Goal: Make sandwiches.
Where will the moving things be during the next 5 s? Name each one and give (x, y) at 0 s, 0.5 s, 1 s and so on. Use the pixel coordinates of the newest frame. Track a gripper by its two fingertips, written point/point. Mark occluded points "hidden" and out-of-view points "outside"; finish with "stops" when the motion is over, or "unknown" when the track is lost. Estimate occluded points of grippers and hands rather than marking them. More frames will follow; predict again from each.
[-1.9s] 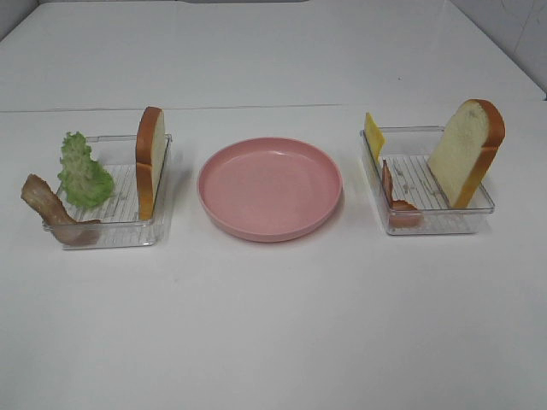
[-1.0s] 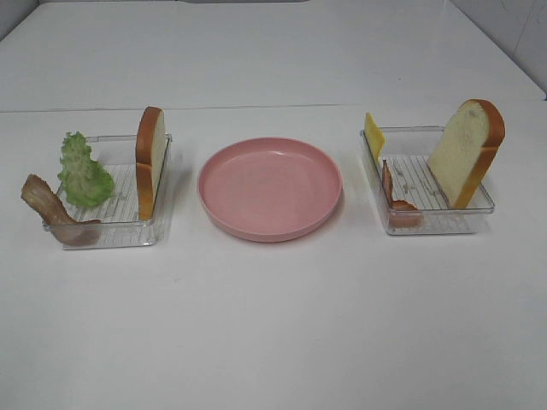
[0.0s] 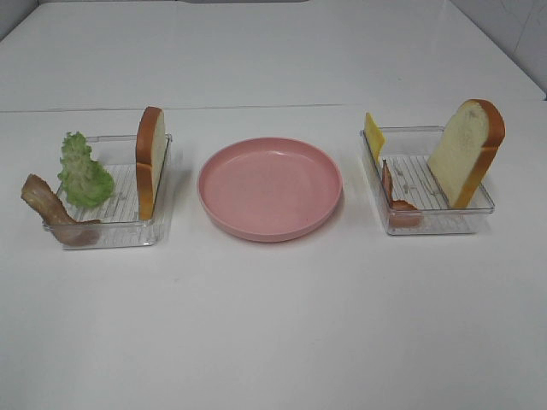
white bread slice: (150, 163) (150, 163) (150, 163) (150, 163) (150, 163) (150, 163) (149, 163) (178, 115) (218, 82) (267, 125) (281, 152)
left gripper: outside outside (0, 68)/(33, 66) (48, 86)/(121, 85) (108, 133)/(173, 138) (124, 138)/(167, 143) (140, 142)/(162, 149) (162, 90)/(184, 92) (194, 55)/(217, 54) (244, 103)/(264, 99) (260, 130)/(280, 125)

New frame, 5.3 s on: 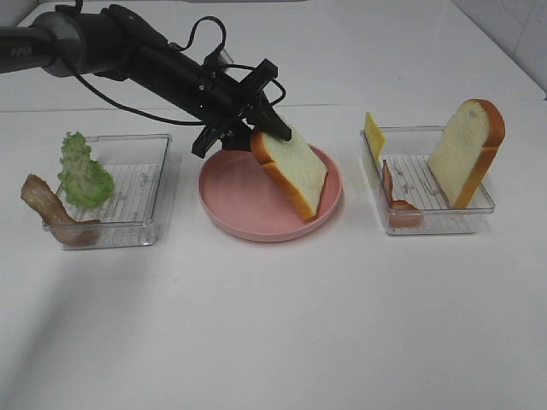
white bread slice: (289, 167) (280, 177) (270, 188) stops
green lettuce leaf: (84, 173) (84, 173) (84, 173) (84, 173) (84, 173) (84, 173) (84, 173) (84, 173) (83, 173) (164, 167) (245, 161)
left gripper: (269, 144)/(289, 138) (239, 133)/(274, 130) (209, 122)/(259, 121) (146, 118)/(203, 118) (79, 116)/(139, 116) (16, 117)/(81, 117) (32, 157)/(87, 159) (51, 155)/(77, 157) (66, 154)/(72, 155) (150, 149)/(156, 149) (234, 145)/(240, 144)

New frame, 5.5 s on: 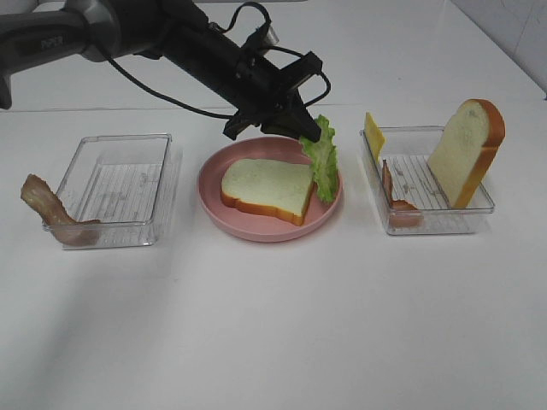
green lettuce leaf: (320, 156) (299, 163) (281, 171) (264, 178) stops
left gripper: (313, 141)/(318, 139) (285, 147)/(290, 144) (255, 155)/(275, 149) (223, 160)/(267, 150) (192, 103)/(246, 97) (116, 50)/(177, 57) (49, 116)/(105, 123) (1, 184)/(44, 185) (13, 193)/(65, 193) (32, 193)/(69, 198) (59, 183)/(67, 187)

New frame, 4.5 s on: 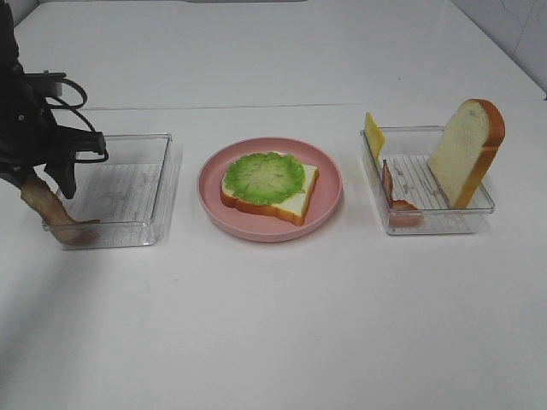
brown bacon strip: (56, 214) (63, 211) (91, 180) (161, 119) (256, 88) (306, 133) (279, 154) (274, 162) (269, 170) stops
left gripper: (30, 193)/(69, 198) (58, 185)/(66, 188) (85, 153)/(92, 154) (154, 95)/(161, 92) (253, 65)/(258, 59) (301, 112)/(307, 107) (265, 130)/(275, 126) (230, 113)/(258, 111) (194, 96)/(240, 96) (119, 78)/(182, 77) (47, 63)/(121, 67)

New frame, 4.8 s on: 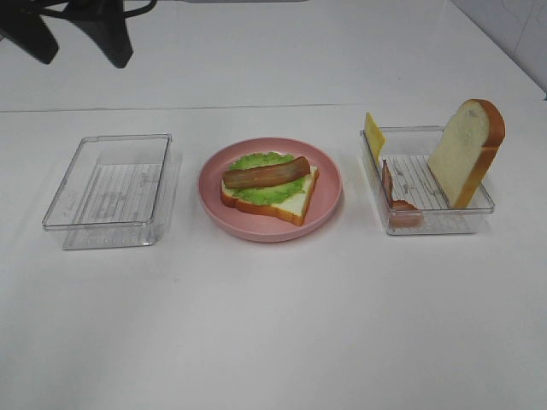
pinkish bacon strip: (397, 198) (397, 198) (397, 198) (397, 198) (397, 198) (397, 198) (397, 198) (397, 198) (397, 198) (397, 199) (396, 178)
right gripper: outside outside outside outside outside (519, 151)/(545, 155) (427, 129)/(482, 132) (371, 131)/(425, 135) (374, 160)/(409, 161) (382, 183)/(395, 182) (390, 160)/(395, 160)

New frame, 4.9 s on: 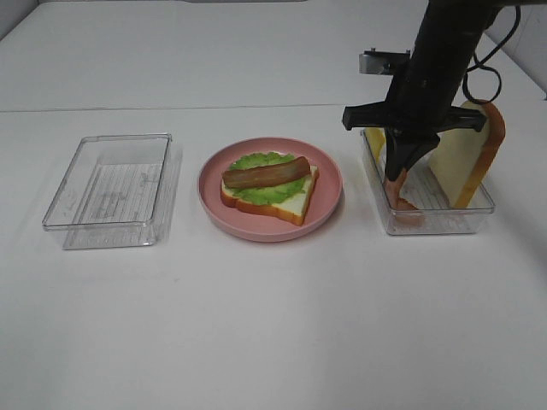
pinkish bacon strip: (399, 196) (388, 127) (297, 73) (223, 123) (208, 147) (237, 155) (255, 168) (248, 180) stops
right gripper: (390, 179)/(395, 179) (390, 105)/(396, 106) (300, 41)/(305, 48) (220, 89)/(224, 95) (213, 116)/(216, 122) (256, 136)/(260, 141) (282, 151)/(300, 157) (285, 137)/(337, 143) (323, 111)/(381, 110) (352, 103)/(404, 102) (350, 120)/(393, 120)

